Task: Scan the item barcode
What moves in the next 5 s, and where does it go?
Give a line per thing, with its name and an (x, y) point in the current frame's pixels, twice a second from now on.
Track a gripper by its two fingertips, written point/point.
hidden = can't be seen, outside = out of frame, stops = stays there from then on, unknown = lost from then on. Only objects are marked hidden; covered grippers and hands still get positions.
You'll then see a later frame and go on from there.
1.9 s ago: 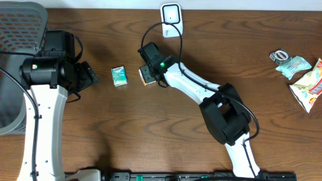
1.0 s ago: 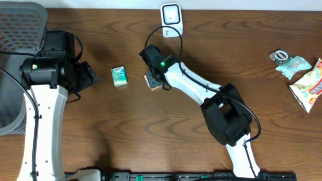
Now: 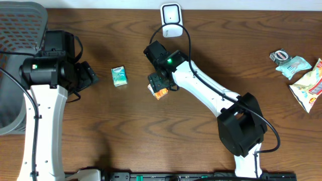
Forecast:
orange tissue pack: (158, 89) (158, 89) (158, 89) (155, 91) (150, 93) (162, 71) (181, 59) (181, 60) (181, 61) (180, 61) (178, 52)
robot's right gripper: (156, 85)/(173, 78) (158, 77)/(174, 68) (158, 88)/(168, 80) (158, 89)/(162, 87) (152, 91)/(152, 91) (163, 70)/(163, 70) (182, 59)/(182, 59) (182, 60)/(182, 60) (182, 61)/(182, 61) (181, 63)/(181, 63) (180, 67)/(180, 67)

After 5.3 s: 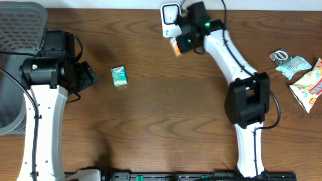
orange tissue pack: (177, 46) hidden hidden hidden hidden hidden hidden hidden (295, 64) (292, 65) (291, 65)
robot's right gripper: (181, 44)/(181, 44) (182, 6)/(182, 6) (177, 8)/(177, 8) (174, 10)/(174, 10) (173, 9)/(173, 9) (183, 9)/(183, 9) (233, 1)/(233, 1) (289, 30)/(289, 30) (297, 51)/(302, 51) (283, 50)/(311, 51) (244, 28)/(268, 27)

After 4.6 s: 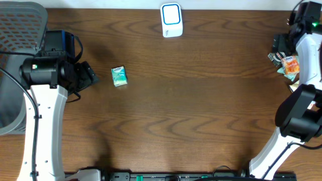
teal tissue pack: (119, 76) (119, 76) (119, 76) (119, 76) (119, 76) (119, 76) (119, 76) (125, 76) (140, 75) (147, 72) (147, 72)
robot's right gripper: (277, 45)/(304, 47) (232, 28)/(254, 27) (187, 35)/(204, 29) (157, 43)/(174, 37) (134, 59)/(151, 55) (125, 63)/(140, 59) (118, 70)/(133, 65) (124, 75)/(138, 70) (147, 70)/(160, 65) (145, 63)/(165, 58) (133, 61)/(152, 56)

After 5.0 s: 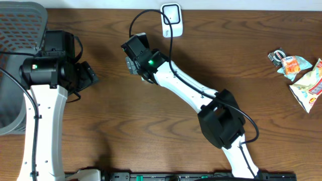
teal tissue pack: (147, 72) hidden hidden hidden (156, 70) (165, 76) (171, 83) (174, 84) (174, 84) (174, 84) (173, 79)
robot's right gripper: (133, 61)/(152, 56) (137, 70)/(150, 65) (145, 70)/(151, 67) (148, 69)/(148, 69) (152, 65)/(152, 65) (161, 75)/(161, 75) (181, 74)/(190, 78) (173, 73)/(191, 74) (175, 77)/(178, 77) (168, 95)/(168, 95) (177, 84)/(182, 85)

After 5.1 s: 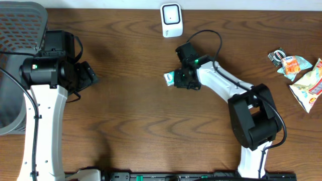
teal tissue pack: (173, 77) (173, 75) (173, 75) (173, 75) (172, 75) (170, 74) (168, 81) (171, 87) stops
robot's right gripper: (178, 82)/(184, 83) (171, 64)/(183, 67) (167, 68)/(184, 76) (171, 71)/(182, 78) (173, 74)/(176, 76) (173, 76)/(173, 76) (169, 83)/(169, 83) (168, 85)/(179, 79) (164, 80)/(182, 73) (172, 73)/(189, 70) (177, 72)/(197, 75)

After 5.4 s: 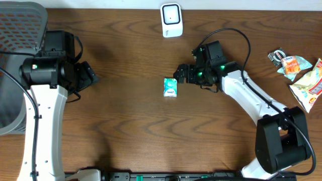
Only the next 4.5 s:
robot's right gripper: (175, 75)/(194, 78) (175, 76)/(195, 78) (177, 75)/(191, 77) (164, 81)/(180, 81) (165, 86)/(180, 87) (165, 83)/(179, 85) (167, 86)/(178, 87) (171, 85)/(171, 85) (168, 84)/(168, 84) (171, 79)/(171, 79)

